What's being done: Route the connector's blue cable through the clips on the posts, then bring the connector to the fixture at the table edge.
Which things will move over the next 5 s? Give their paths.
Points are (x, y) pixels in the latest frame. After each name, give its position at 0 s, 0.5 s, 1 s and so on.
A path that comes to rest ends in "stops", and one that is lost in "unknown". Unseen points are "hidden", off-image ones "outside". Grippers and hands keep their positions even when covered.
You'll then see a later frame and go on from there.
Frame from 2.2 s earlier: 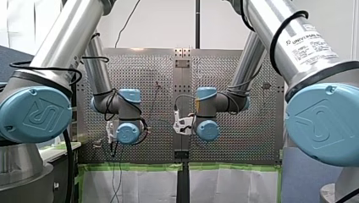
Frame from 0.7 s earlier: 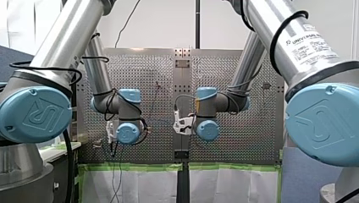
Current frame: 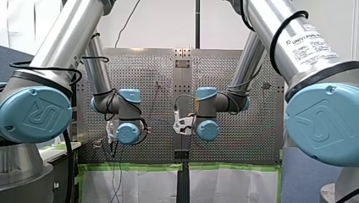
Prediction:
blue cable with connector: (135, 129) (135, 129) (135, 129) (135, 129) (136, 128) (136, 127) (136, 123) (135, 119) (136, 117) (134, 115) (131, 113)
robot's left gripper: (141, 124) (141, 124) (141, 124) (143, 121) (142, 122) (145, 121) (145, 108) (144, 101) (143, 98) (143, 91) (139, 86)
robot's right gripper: (193, 120) (192, 120) (194, 124) (195, 127) (198, 146) (197, 143) (196, 127) (200, 111) (201, 92) (200, 81) (198, 86)

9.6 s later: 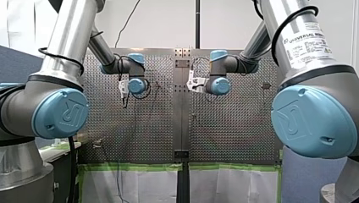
blue cable with connector: (135, 112) (135, 112) (136, 112) (136, 113) (136, 113) (136, 113) (139, 114) (140, 114) (141, 115) stops
robot's left gripper: (145, 85) (145, 84) (144, 81) (146, 87) (144, 88) (145, 90) (144, 93) (146, 87) (147, 90) (148, 95) (148, 85)

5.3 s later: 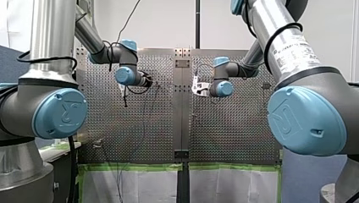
robot's left gripper: (150, 82) (152, 82) (152, 83) (153, 82) (157, 80) (166, 78) (177, 85) (179, 87) (171, 86) (164, 82) (161, 87)

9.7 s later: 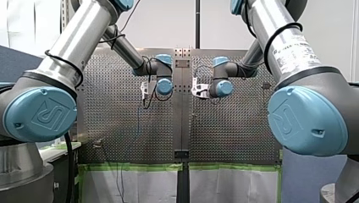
blue cable with connector: (139, 113) (140, 113) (141, 113) (146, 114) (149, 115) (149, 116) (147, 117) (145, 117) (143, 118) stops
robot's left gripper: (164, 88) (164, 89) (166, 90) (170, 94) (171, 98) (173, 100) (175, 107) (176, 111) (179, 118) stops
robot's right gripper: (200, 94) (200, 94) (202, 96) (208, 99) (209, 97) (209, 106) (211, 111) (212, 112) (213, 117) (213, 122) (215, 119)

